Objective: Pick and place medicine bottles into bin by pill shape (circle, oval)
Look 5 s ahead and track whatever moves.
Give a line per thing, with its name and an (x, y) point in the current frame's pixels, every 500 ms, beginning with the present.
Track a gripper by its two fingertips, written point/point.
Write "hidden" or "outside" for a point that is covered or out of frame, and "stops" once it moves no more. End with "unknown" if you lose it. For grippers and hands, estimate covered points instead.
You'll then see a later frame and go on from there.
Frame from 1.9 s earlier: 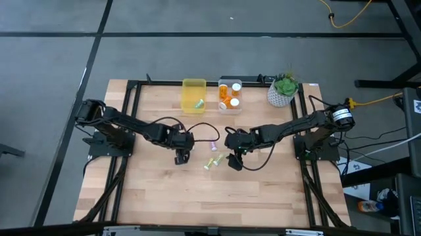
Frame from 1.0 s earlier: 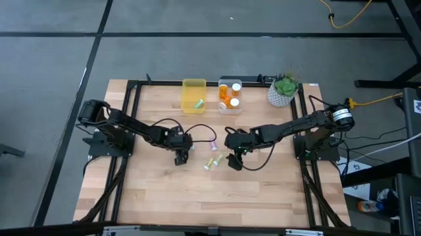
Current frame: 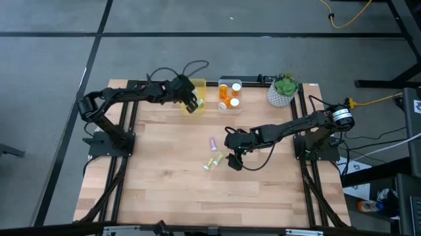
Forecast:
robot's left gripper: (192, 96)/(194, 98) (192, 95)/(195, 99) (181, 111)/(183, 116) (165, 113)/(167, 119) (167, 117)/(169, 124) (164, 125)/(163, 132) (166, 129)/(166, 135) stops
robot's right gripper: (226, 158)/(229, 149) (226, 158)/(229, 149) (226, 158)/(229, 149) (226, 158)/(229, 149) (226, 158)/(229, 149) (225, 158)/(228, 149) (226, 158)/(228, 149) (222, 156)/(225, 146) (219, 164)/(219, 153) stops

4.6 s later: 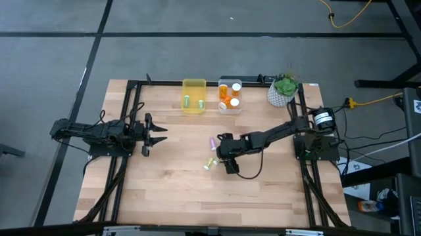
pale yellow-green medicine bottle: (218, 159) (217, 160) (215, 162) (198, 149) (194, 106) (192, 100) (192, 103) stops
robot's right gripper: (220, 162)/(219, 152) (220, 162)/(220, 154) (220, 164)/(220, 159) (203, 151)/(203, 146) (196, 104)/(198, 99) (195, 101)/(197, 96) (198, 105)/(200, 100) (211, 145)/(212, 139) (218, 156)/(217, 149) (210, 144)/(213, 137) (208, 140)/(212, 135)

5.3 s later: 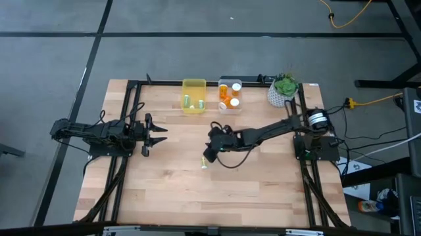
robot's right gripper: (206, 143)/(210, 138) (210, 140)/(215, 136) (208, 142)/(215, 136) (209, 145)/(216, 139) (210, 146)/(215, 142) (200, 134)/(202, 131) (191, 105)/(194, 101) (191, 99)/(195, 94) (192, 137)/(192, 132) (203, 160)/(203, 153) (199, 159)/(204, 154)

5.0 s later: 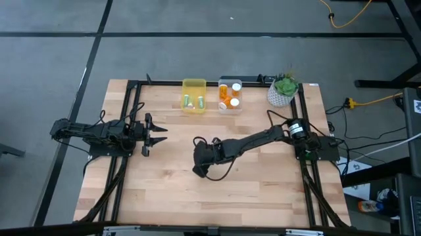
robot's right gripper: (199, 159)/(204, 154) (200, 162)/(204, 156) (202, 162)/(206, 156) (204, 164)/(205, 157) (204, 165)/(206, 158) (203, 161)/(204, 157) (196, 151)/(198, 147) (190, 130)/(191, 126) (192, 103)/(194, 99) (192, 97)/(194, 93) (191, 98)/(192, 95)

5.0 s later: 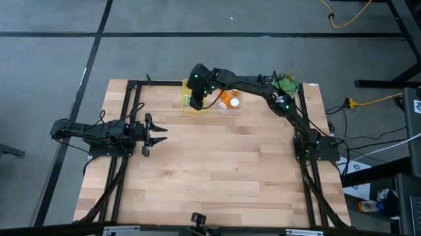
robot's right gripper: (191, 98)/(192, 95) (189, 97)/(190, 94) (192, 93)/(195, 90) (192, 94)/(195, 90) (193, 94)/(195, 91) (191, 95)/(195, 90) (194, 98)/(199, 91) (205, 104)/(209, 98) (227, 103)/(230, 96) (227, 108)/(229, 101) (240, 105)/(243, 96)

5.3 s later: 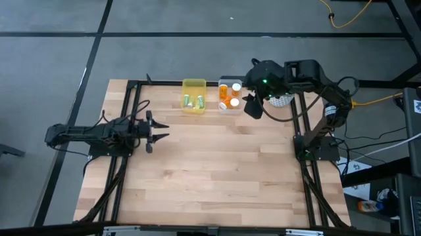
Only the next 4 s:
robot's right gripper: (244, 99)/(248, 90) (244, 97)/(248, 88) (249, 107)/(251, 98) (273, 120)/(274, 111) (272, 133)/(270, 124) (267, 144)/(265, 135) stops

